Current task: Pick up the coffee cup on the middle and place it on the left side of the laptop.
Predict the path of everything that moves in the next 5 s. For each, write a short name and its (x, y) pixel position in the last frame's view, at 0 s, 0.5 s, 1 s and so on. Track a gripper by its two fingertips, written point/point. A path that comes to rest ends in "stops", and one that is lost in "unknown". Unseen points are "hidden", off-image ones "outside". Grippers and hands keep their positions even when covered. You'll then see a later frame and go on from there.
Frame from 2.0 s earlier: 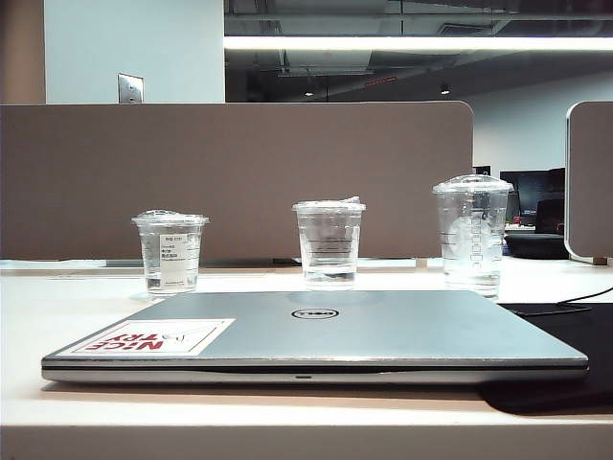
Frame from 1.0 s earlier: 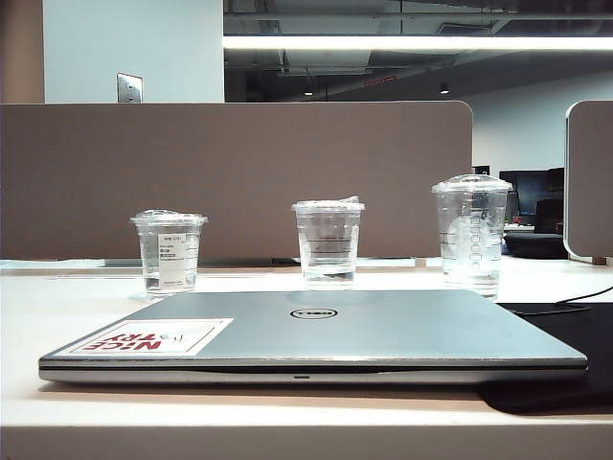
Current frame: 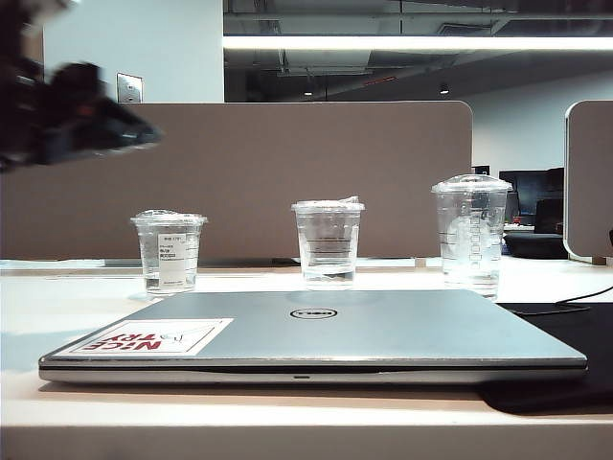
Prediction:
clear plastic cup with flat lid: (329, 243) (329, 243) (329, 243) (329, 243) (329, 243) (330, 243) (333, 233) (315, 157) (232, 96) (97, 151) (61, 243)
robot's left gripper: (132, 139)/(159, 133) (222, 222)/(263, 210) (277, 258)/(318, 248) (311, 271)/(351, 263) (319, 270)/(359, 262) (322, 269)/(356, 263) (329, 267)/(358, 261) (326, 168)/(350, 155) (241, 132)/(266, 118) (84, 177)/(119, 167) (57, 274)/(97, 265)

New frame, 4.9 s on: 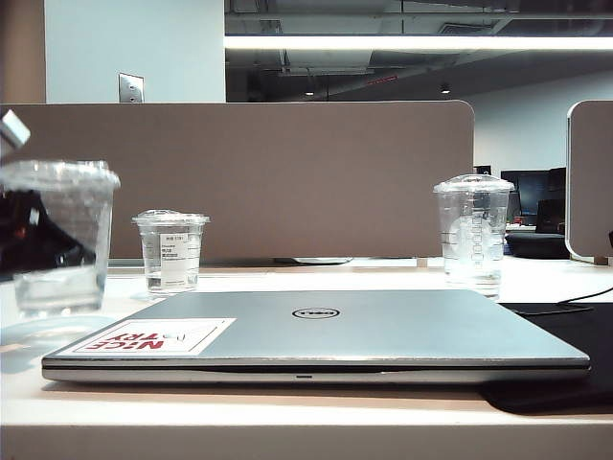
clear plastic cup with flat lid: (59, 238) (69, 262) (72, 264) stops
robot's left gripper: (55, 263)/(95, 254) (61, 287)/(105, 279) (62, 281)/(112, 271) (31, 248)/(85, 238) (5, 220)/(59, 207) (29, 135)/(32, 134) outside outside outside stops
robot's right gripper: outside outside (602, 239)/(602, 239) (602, 239)/(602, 239) (602, 239)/(602, 239) outside outside outside stops

